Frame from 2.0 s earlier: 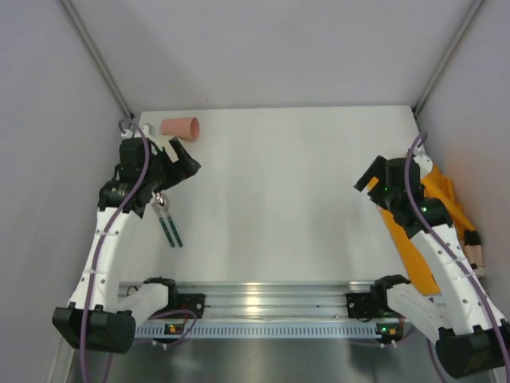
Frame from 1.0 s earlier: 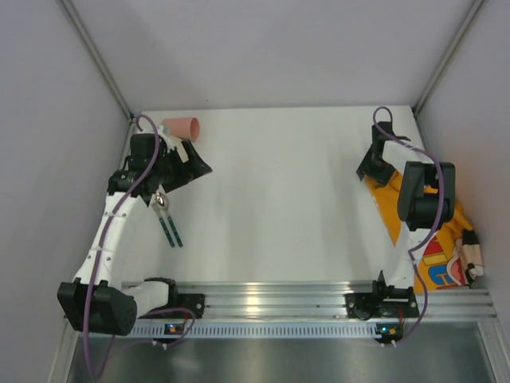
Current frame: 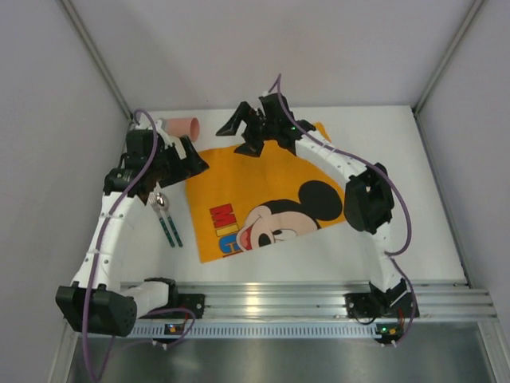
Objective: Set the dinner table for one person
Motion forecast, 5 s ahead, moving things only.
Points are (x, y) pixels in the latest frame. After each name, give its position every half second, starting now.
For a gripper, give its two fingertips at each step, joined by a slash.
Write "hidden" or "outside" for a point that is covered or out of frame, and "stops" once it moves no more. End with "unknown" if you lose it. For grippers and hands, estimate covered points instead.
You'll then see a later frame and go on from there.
orange Mickey Mouse placemat: (267, 193) (260, 194) (262, 194) (263, 195) (263, 195) (263, 196) (264, 198) (280, 202) (281, 206) stops
cream plate: (162, 157) (162, 157) (162, 157) (162, 157) (162, 157) (162, 157) (162, 157) (162, 157) (162, 157) (165, 154) (181, 150)
pink cup: (181, 128) (181, 128) (181, 128) (181, 128) (181, 128) (181, 128) (181, 128) (181, 128) (181, 128) (186, 125) (202, 114)
robot's left gripper: (184, 175)/(207, 166) (181, 177)/(206, 168) (180, 178)/(205, 169) (179, 180)/(205, 170) (183, 176)/(207, 166) (176, 166)/(200, 153) (127, 170)/(146, 150) (137, 175)/(153, 156) (140, 182)/(155, 163) (150, 177)/(154, 171) (154, 168)/(154, 168)
robot's right gripper: (218, 134)/(235, 150) (296, 177)/(296, 177) (319, 207)/(319, 207) (344, 215)/(344, 215) (342, 177)/(364, 191) (330, 186)/(343, 194) (337, 197)/(337, 197) (356, 206)/(356, 206) (352, 217)/(359, 222) (355, 205)/(372, 215) (359, 206)/(376, 217)

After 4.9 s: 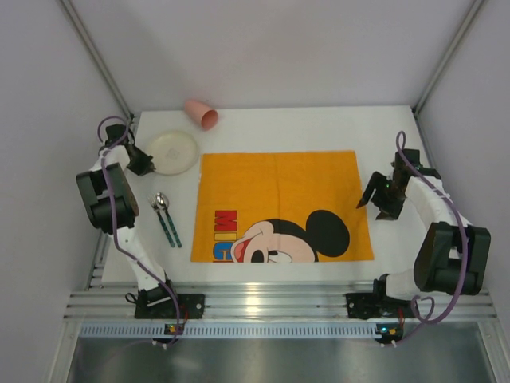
cream plate: (172, 152) (243, 133) (276, 182) (283, 202) stops
pink cup: (202, 114) (204, 110) (203, 113) (199, 119) (188, 128) (174, 134) (163, 143) (165, 145) (177, 148) (208, 148) (259, 131)
robot's left gripper: (154, 169)/(154, 169) (206, 140)/(206, 140) (253, 183)/(253, 183) (240, 190)/(263, 191) (205, 125)/(230, 128) (171, 134)/(193, 139) (148, 147)/(170, 147) (146, 153)/(165, 144) (169, 155)/(183, 141) (211, 159)/(219, 142) (263, 143)/(274, 126)
robot's right gripper: (359, 207)/(375, 217) (363, 197)/(381, 208) (364, 196)/(383, 207) (361, 201)/(380, 212) (353, 174)/(371, 186) (349, 200)/(367, 213) (350, 212)/(369, 225) (352, 210)/(372, 222) (354, 207)/(375, 220) (323, 173)/(341, 180) (277, 158)/(297, 157)

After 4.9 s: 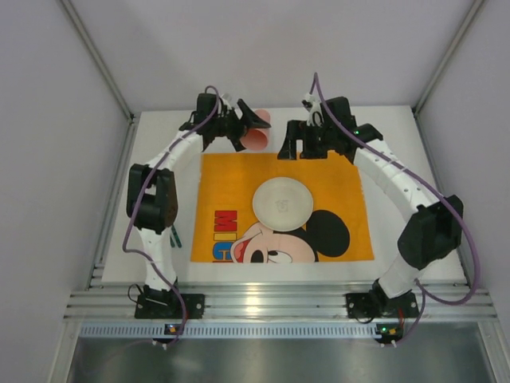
pink cup: (257, 130) (274, 134) (275, 129) (280, 132) (282, 134) (262, 141) (214, 164) (170, 165) (129, 168) (115, 171) (111, 172)
robot's left gripper: (258, 142)/(269, 125) (277, 147)/(289, 129) (281, 141)/(290, 121) (286, 144)/(295, 123) (287, 145)/(295, 122) (273, 142)/(282, 118) (216, 169)/(231, 148) (212, 163)/(227, 143) (141, 169)/(159, 149) (117, 145)/(139, 131) (116, 159)/(135, 149)
robot's right gripper: (278, 157)/(298, 156) (272, 157)/(291, 153) (285, 152)/(290, 150) (279, 134)/(294, 130) (294, 134)/(295, 134) (287, 132)/(287, 132) (341, 128)/(341, 128) (312, 133)/(314, 134) (270, 140)/(284, 144) (270, 159)/(283, 164) (276, 181)/(289, 186)

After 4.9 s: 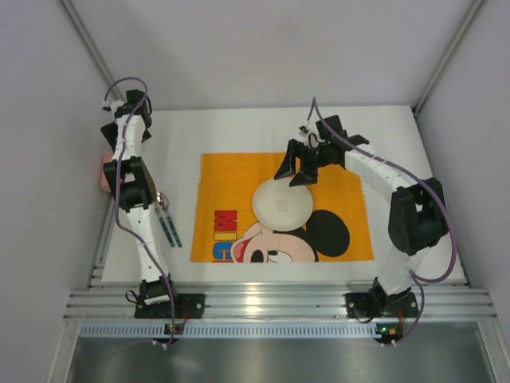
pink cup: (111, 172) (110, 173) (109, 173) (106, 178) (111, 169) (168, 151) (226, 142) (243, 142) (255, 142) (280, 134) (319, 143)
robot's left gripper: (115, 156)/(135, 145) (112, 164)/(130, 154) (104, 159)/(121, 148) (96, 175)/(110, 165) (94, 171)/(95, 170) (144, 151)/(146, 150) (212, 143)/(214, 142) (231, 141)/(233, 141) (241, 147)/(243, 147) (241, 134)/(272, 135) (179, 160)/(209, 152)
robot's right gripper: (275, 179)/(288, 184) (276, 183)/(289, 189) (275, 187)/(288, 193) (275, 187)/(287, 194) (274, 188)/(287, 195) (266, 168)/(280, 172) (242, 134)/(254, 138) (241, 144)/(254, 148) (263, 153)/(264, 153) (285, 142)/(285, 142) (342, 143)/(343, 143)

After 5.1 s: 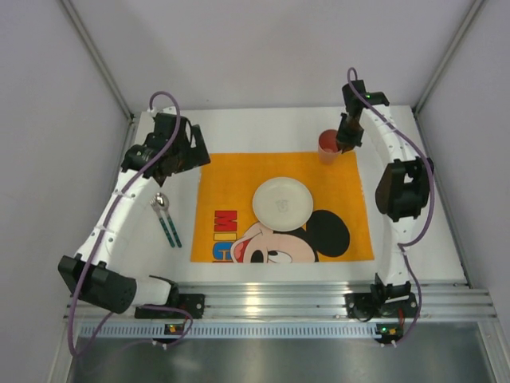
green-handled spoon: (170, 218) (170, 218) (170, 218) (170, 218) (170, 218) (180, 194) (217, 158) (237, 152) (269, 161) (318, 190) (326, 206)
robot's left gripper: (176, 166)/(205, 157) (172, 178)/(199, 167) (150, 206)/(175, 193) (168, 223)/(181, 216) (170, 226)/(180, 222) (176, 217)/(177, 216) (231, 156)/(232, 155) (242, 156)/(243, 155) (229, 164)/(244, 157) (184, 197)/(204, 188) (184, 200)/(201, 191)
robot's right gripper: (340, 151)/(341, 151) (329, 156)/(348, 161) (325, 130)/(348, 138) (329, 142)/(352, 150) (329, 142)/(352, 150) (311, 140)/(333, 147) (238, 168)/(252, 173) (243, 172)/(247, 174) (260, 179)/(261, 179) (319, 208)/(319, 208) (325, 225)/(326, 226)

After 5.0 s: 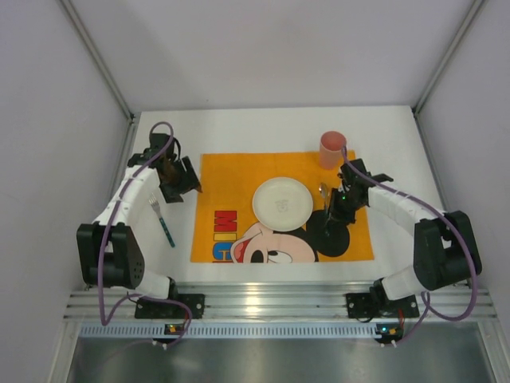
green-handled fork: (161, 219) (161, 219) (161, 219) (160, 217) (194, 176) (221, 199) (224, 206) stops
robot's left gripper: (183, 200)/(201, 191) (147, 213)/(164, 201) (156, 231)/(168, 221) (165, 224)/(165, 223) (198, 179)/(199, 178) (222, 204)/(223, 204) (196, 196)/(223, 194) (166, 209)/(194, 205) (170, 210)/(197, 208) (175, 197)/(199, 197) (168, 187)/(191, 186)
robot's right gripper: (325, 226)/(327, 226) (329, 226)/(343, 230) (330, 214)/(344, 217) (335, 203)/(350, 206) (341, 197)/(355, 200) (341, 198)/(356, 202) (333, 187)/(358, 194) (338, 161)/(364, 163) (343, 163)/(369, 170) (341, 170)/(368, 174) (319, 179)/(346, 178)

